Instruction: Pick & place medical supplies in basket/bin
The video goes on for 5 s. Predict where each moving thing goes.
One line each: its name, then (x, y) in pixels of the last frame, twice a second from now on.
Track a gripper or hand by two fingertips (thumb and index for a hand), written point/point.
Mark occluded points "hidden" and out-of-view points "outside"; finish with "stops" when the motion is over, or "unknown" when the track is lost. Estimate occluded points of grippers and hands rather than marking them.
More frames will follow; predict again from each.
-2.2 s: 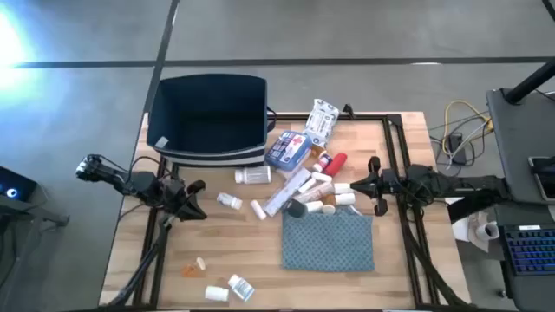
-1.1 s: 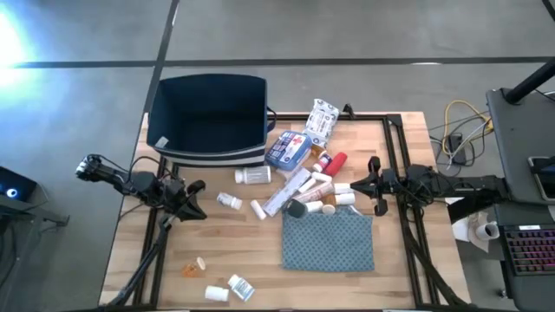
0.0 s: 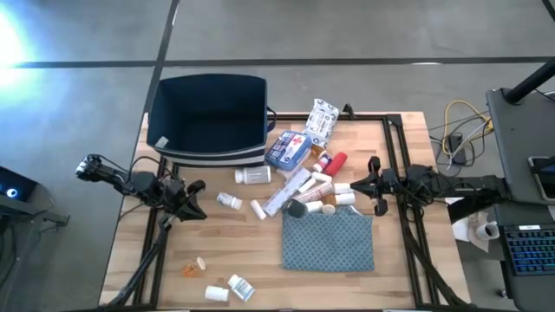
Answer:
robot's right gripper: (350, 186)/(349, 185) (350, 186)/(349, 185) (356, 179)/(356, 177) (358, 168)/(358, 167) (351, 170)/(351, 170) (350, 163)/(350, 164) (342, 154)/(342, 155) (320, 170)/(323, 172) (304, 167)/(314, 169) (293, 151)/(304, 160) (283, 147)/(294, 154)

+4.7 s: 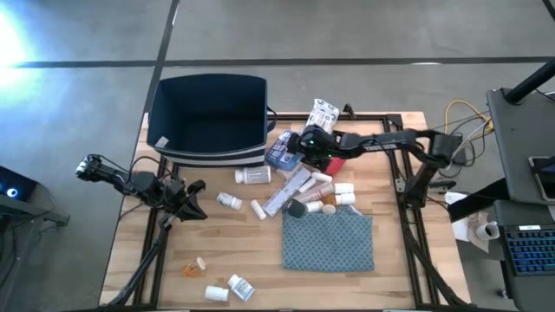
blue first aid kit: (289, 150) (291, 145) (308, 108) (280, 77) (226, 83) (220, 110) (246, 133) (264, 144) (263, 142) (263, 142) (256, 141)
navy fabric basket: (209, 120) (209, 120) (209, 120) (209, 120) (209, 120) (210, 120) (226, 121) (238, 122) (238, 122) (238, 122) (228, 120)
large white pill bottle: (253, 175) (253, 175) (253, 175) (253, 175) (253, 175) (253, 175) (254, 178) (255, 183) stops
robot's left gripper: (205, 219)/(205, 219) (205, 219)/(205, 219) (205, 219)/(205, 219) (205, 219)/(205, 219) (205, 219)/(205, 219) (205, 219)/(205, 219) (205, 219)/(205, 219) (208, 197)/(208, 197) (195, 165)/(195, 165) (200, 175)/(200, 175) (218, 199)/(218, 199)
robot's right gripper: (287, 150)/(298, 158) (284, 147)/(292, 151) (310, 120)/(315, 122) (282, 87)/(284, 89) (227, 86)/(230, 90) (225, 108)/(230, 115) (241, 119)/(252, 122) (264, 84)/(277, 71) (288, 138)/(294, 123) (297, 179)/(296, 166) (288, 188)/(286, 171)

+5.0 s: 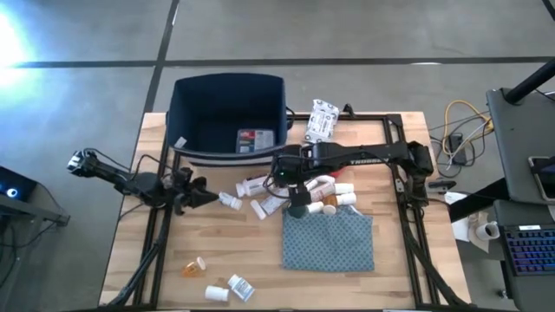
large white pill bottle: (255, 186) (253, 182) (252, 180) hidden hidden (243, 178) (236, 133) (251, 96) (238, 109) (224, 121) (213, 131)
robot's left gripper: (218, 199)/(218, 199) (221, 205)/(221, 205) (222, 209)/(222, 209) (223, 209)/(223, 209) (223, 209)/(223, 209) (223, 209)/(223, 209) (223, 209)/(223, 209) (223, 208)/(223, 208) (224, 207)/(224, 207) (225, 192)/(225, 193) (221, 193)/(222, 200)
robot's right gripper: (288, 188)/(286, 171) (272, 201)/(271, 186) (252, 193)/(250, 179) (254, 190)/(253, 172) (257, 193)/(256, 176) (246, 185)/(248, 173) (239, 139)/(244, 126) (246, 109)/(255, 101) (246, 113)/(256, 96) (271, 108)/(280, 86) (288, 122)/(296, 100)

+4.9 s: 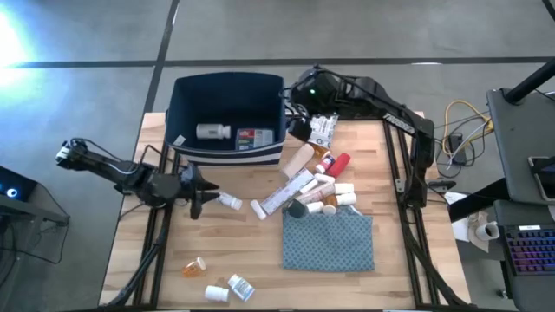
small white pill bottle: (229, 200) (230, 200) (231, 199) (232, 198) (237, 197) (238, 197) (239, 199) (240, 201) (237, 202) (233, 205) (232, 207)
robot's left gripper: (220, 190)/(222, 196) (223, 197)/(223, 204) (230, 193)/(228, 202) (231, 193)/(228, 206) (235, 193)/(232, 205) (235, 194)/(233, 206) (233, 196)/(232, 208) (235, 199)/(234, 210) (233, 200)/(233, 212) (231, 200)/(230, 205) (231, 201)/(231, 206)
robot's right gripper: (287, 120)/(296, 98) (289, 124)/(297, 102) (291, 125)/(299, 103) (292, 126)/(300, 104) (292, 125)/(300, 104) (292, 125)/(300, 104) (292, 125)/(300, 104) (292, 127)/(300, 106) (289, 130)/(296, 109) (288, 121)/(295, 100) (289, 121)/(296, 100)

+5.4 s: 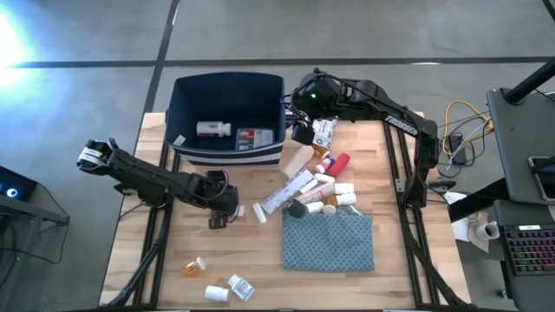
small white pill bottle: (232, 208) (232, 209) (233, 208) (238, 197) (243, 156) (243, 144) (244, 131) (244, 121) stops
robot's left gripper: (228, 197)/(229, 209) (229, 202)/(228, 215) (228, 206)/(227, 214) (231, 199)/(231, 207) (239, 155)/(243, 164) (216, 103)/(224, 109) (215, 97)/(224, 107) (212, 83)/(222, 93) (218, 83)/(227, 93) stops
robot's right gripper: (290, 122)/(296, 101) (289, 122)/(296, 101) (288, 121)/(296, 100) (289, 121)/(296, 101) (304, 120)/(311, 99) (318, 120)/(330, 102) (324, 128)/(340, 116) (322, 125)/(337, 126) (330, 118)/(344, 124) (324, 109)/(337, 116) (326, 101)/(339, 107)

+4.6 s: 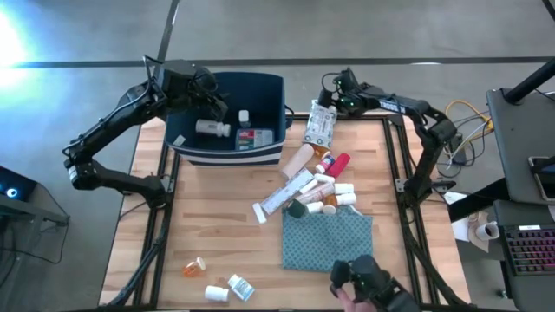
white patterned packet: (321, 124) (319, 127) (317, 134) (310, 148) (305, 149) (301, 159) (297, 172) (296, 172) (296, 167) (299, 160) (296, 153)
pale pink bottle: (297, 161) (296, 164) (293, 169) (282, 179) (279, 180) stops
long white box: (287, 192) (287, 192) (286, 192) (281, 196) stops
small white tube: (259, 213) (259, 213) (258, 214) (253, 222) (252, 229) stops
red bandage roll: (338, 166) (340, 167) (343, 170) (349, 174) stops
small pink and blue bottle: (325, 164) (327, 165) (329, 169) (332, 178) (332, 178) (332, 178) (332, 178) (332, 178) (333, 178) (332, 178) (323, 174)
amber pill bottle: (320, 151) (320, 154) (320, 161) (314, 179) (312, 182) (312, 181) (313, 182) (314, 182) (317, 181) (318, 177) (318, 174)
white gauze roll: (343, 188) (343, 188) (347, 188) (360, 189) stops
slim white roll: (324, 179) (325, 179) (327, 182) (334, 191) stops
human hand: (338, 290)/(361, 293) (335, 287)/(359, 285) (334, 291)/(359, 283) (342, 309)/(366, 295) outside outside outside outside outside outside outside
robot's right gripper: (324, 105)/(337, 110) (323, 104)/(336, 110) (316, 115)/(329, 115) (310, 131)/(320, 130) (305, 134)/(313, 130) (300, 166)/(304, 160) (312, 158)/(320, 146) (310, 169)/(322, 165) (309, 166)/(320, 165) (309, 155)/(319, 163) (302, 152)/(311, 161)

